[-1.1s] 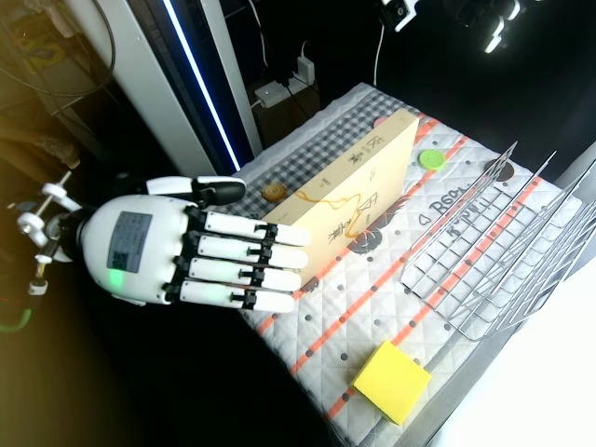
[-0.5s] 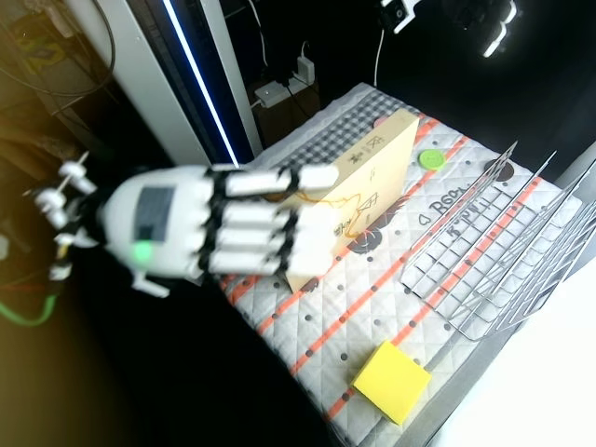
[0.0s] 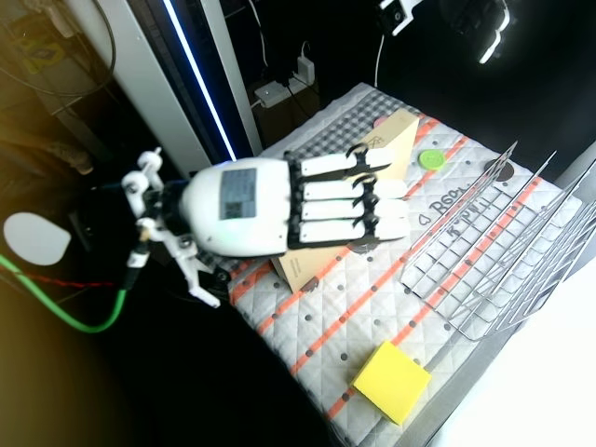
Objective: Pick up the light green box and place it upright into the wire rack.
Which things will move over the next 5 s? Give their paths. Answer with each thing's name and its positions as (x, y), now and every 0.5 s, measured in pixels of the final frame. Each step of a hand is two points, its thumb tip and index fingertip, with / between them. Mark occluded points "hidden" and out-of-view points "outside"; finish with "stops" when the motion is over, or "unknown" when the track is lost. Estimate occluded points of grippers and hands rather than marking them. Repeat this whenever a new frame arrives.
pale cream book-like box: (342, 197) (342, 197) (341, 197) (347, 186) (361, 171) (389, 163) (426, 159) (451, 166) (464, 182) (470, 186) (470, 191)
white five-fingered robot hand: (284, 188)/(393, 156) (293, 205)/(391, 193) (304, 210)/(352, 224) (313, 192)/(364, 206) (327, 167)/(385, 180) (359, 156)/(420, 169) (401, 152)/(463, 166) (426, 173)/(485, 190) (434, 200)/(486, 218) (438, 205)/(490, 222) (436, 208)/(489, 226)

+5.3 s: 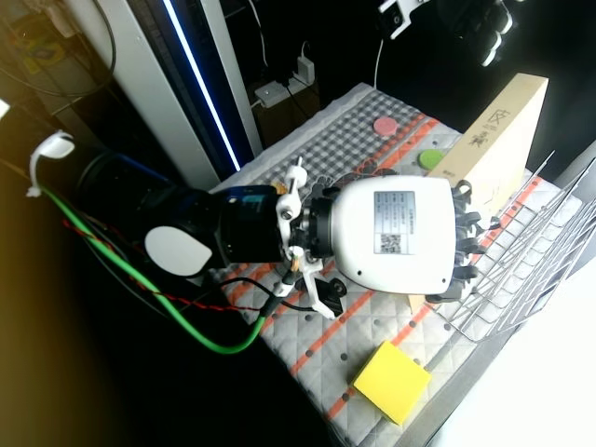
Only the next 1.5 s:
pale cream book-like box: (470, 194) (469, 217) stops
white five-fingered robot hand: (435, 210)/(489, 228) (330, 178)/(556, 203) (291, 168)/(535, 158) (250, 166)/(373, 125)

